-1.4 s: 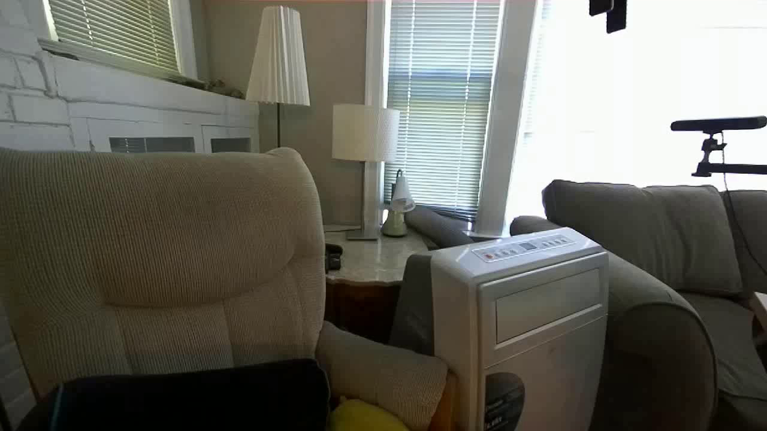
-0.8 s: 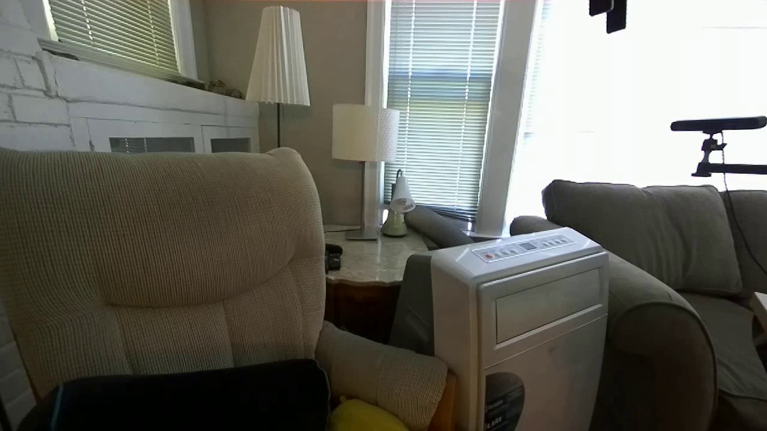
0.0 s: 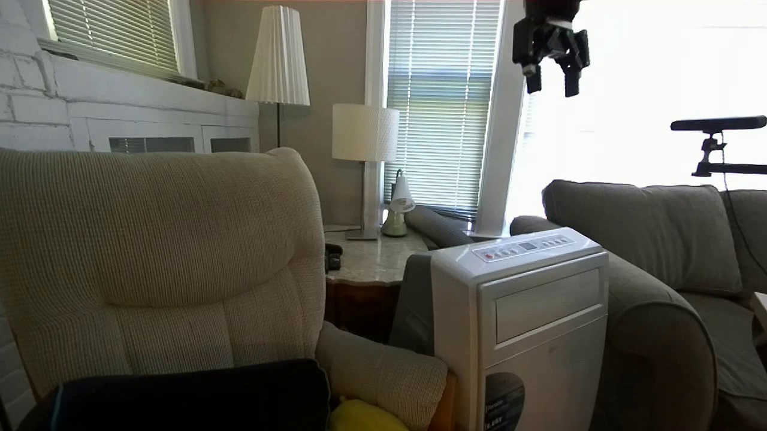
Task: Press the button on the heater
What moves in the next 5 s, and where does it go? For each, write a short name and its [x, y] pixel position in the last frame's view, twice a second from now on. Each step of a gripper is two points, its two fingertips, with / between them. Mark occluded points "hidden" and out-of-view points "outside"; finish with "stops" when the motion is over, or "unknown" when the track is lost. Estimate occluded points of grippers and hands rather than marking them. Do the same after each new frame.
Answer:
gripper: [571, 97]/[535, 94] [559, 135]/[517, 138] [560, 163]/[517, 167] [565, 181]/[523, 183] [567, 185]/[525, 185] [575, 186]/[534, 186] [592, 199]/[561, 199] [580, 209]/[571, 209] [570, 213]/[570, 213] [571, 222]/[571, 222] [573, 228]/[572, 228]

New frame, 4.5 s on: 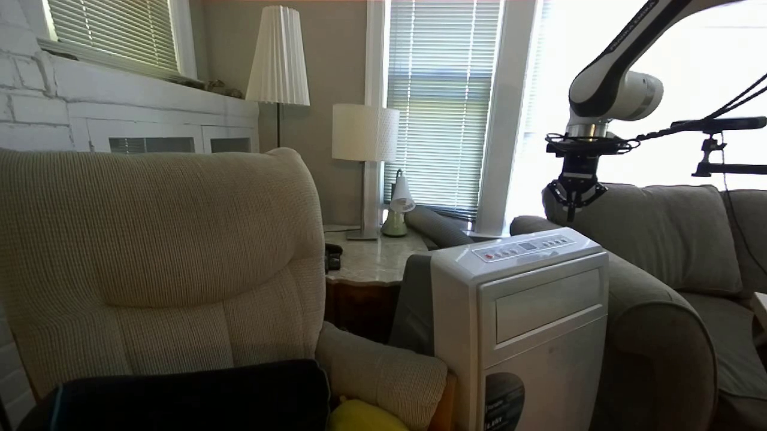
gripper: [571, 223]/[571, 222] [573, 228]/[572, 228] [575, 233]/[574, 233] [575, 233]/[574, 233] [575, 236]/[575, 236] [572, 237]/[572, 237] [570, 240]/[570, 240] [569, 241]/[569, 241] [569, 241]/[569, 241] [568, 238]/[567, 238] [571, 230]/[562, 228]

